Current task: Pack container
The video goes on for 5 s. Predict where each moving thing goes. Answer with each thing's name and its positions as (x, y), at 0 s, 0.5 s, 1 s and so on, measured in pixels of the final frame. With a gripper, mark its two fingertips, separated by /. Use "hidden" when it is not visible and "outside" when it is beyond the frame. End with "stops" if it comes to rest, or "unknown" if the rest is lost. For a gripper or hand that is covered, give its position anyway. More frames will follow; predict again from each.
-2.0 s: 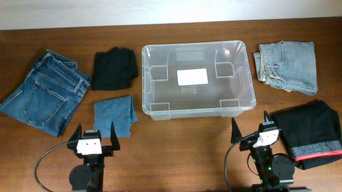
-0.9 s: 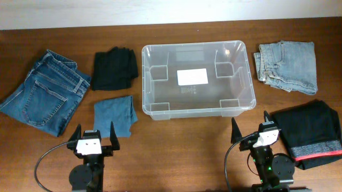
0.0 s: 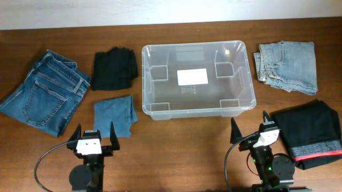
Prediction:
robot's right gripper: (233, 118)/(260, 113) (231, 117)/(255, 111) (236, 114)/(258, 109) (263, 101)/(288, 101) (281, 62)/(313, 71) (319, 53)/outside (313, 64)/(338, 79) (321, 68)/outside (306, 77)/(327, 86) (302, 76)/(321, 85) (299, 74)/(315, 87)

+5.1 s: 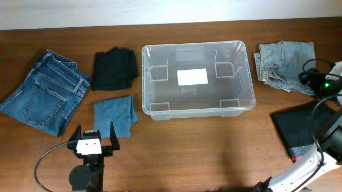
light blue folded jeans: (287, 67) (287, 67) (291, 66) (298, 64) (295, 53) (287, 36) (244, 36) (210, 49) (207, 53) (195, 57) (186, 63)
robot's right gripper: (299, 75)/(314, 87) (303, 83)/(307, 87) (309, 82)/(309, 82) (320, 70)/(321, 70) (313, 52)/(314, 52) (304, 33)/(304, 34) (255, 32)/(256, 32) (216, 45)/(216, 45) (215, 48)/(216, 48) (195, 55)/(195, 55) (187, 62)/(187, 62)

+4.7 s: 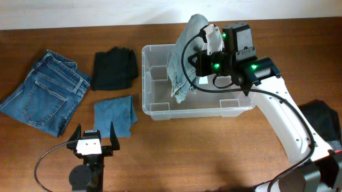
light blue folded jeans: (188, 59) (184, 65) (181, 72) (176, 76) (174, 78) (182, 83) (190, 88) (200, 92) (208, 95) stops
clear plastic bin: (198, 79) (198, 79) (198, 79) (195, 82) (194, 84) (195, 87) (197, 90) stops
robot's right gripper: (190, 59)/(190, 59) (179, 67)/(179, 67) (181, 78)/(181, 78) (171, 87)/(171, 87) (174, 89)/(174, 89) (187, 90)/(187, 90) (202, 92)/(202, 92) (218, 86)/(224, 86) (230, 83)/(231, 83) (229, 97)/(229, 97) (230, 106)/(230, 106)

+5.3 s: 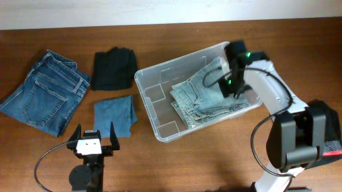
light blue folded jeans: (209, 95) (209, 95) (209, 95) (209, 95) (209, 95) (209, 95) (209, 95) (210, 94) (211, 88) stops
clear plastic bin: (198, 91) (198, 91) (198, 91) (198, 91) (198, 91) (198, 91) (198, 91) (198, 90) (200, 84) (201, 78) (201, 78)
robot's right gripper: (230, 94)/(230, 94) (226, 69)/(226, 69) (219, 82)/(220, 82) (220, 62)/(220, 62) (187, 99)/(187, 99) (177, 153)/(177, 153) (172, 154)/(172, 154) (168, 144)/(168, 144) (166, 126)/(167, 126) (171, 119)/(171, 118) (190, 102)/(190, 102)

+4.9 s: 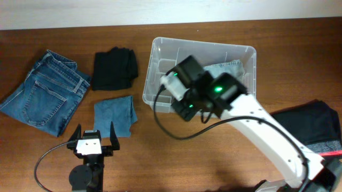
light blue folded jeans: (212, 87) (212, 87) (212, 86) (211, 84) (211, 81) stops
robot's right gripper: (182, 103)/(182, 103) (228, 113)/(228, 113) (242, 122)/(242, 122) (243, 117)/(243, 117) (242, 110)/(242, 110) (262, 111)/(262, 111) (309, 122)/(313, 125) (322, 132)/(335, 160) (313, 138)/(325, 165) (309, 142)/(321, 167) (315, 140)/(327, 165)

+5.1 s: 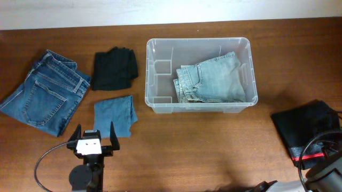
black garment with red and grey waistband: (309, 133) (309, 133) (309, 133) (309, 133) (308, 132) (307, 130) (288, 100) (264, 61) (237, 34) (206, 49) (202, 58)
robot's right gripper: (316, 139)/(328, 164) (312, 140)/(323, 165) (310, 139)/(320, 164) (311, 142)/(317, 157) (312, 144)/(315, 153) (313, 145)/(313, 146) (321, 116)/(321, 116) (309, 61)/(309, 61) (236, 31)/(236, 31) (207, 43)/(207, 43) (204, 55)/(205, 55)

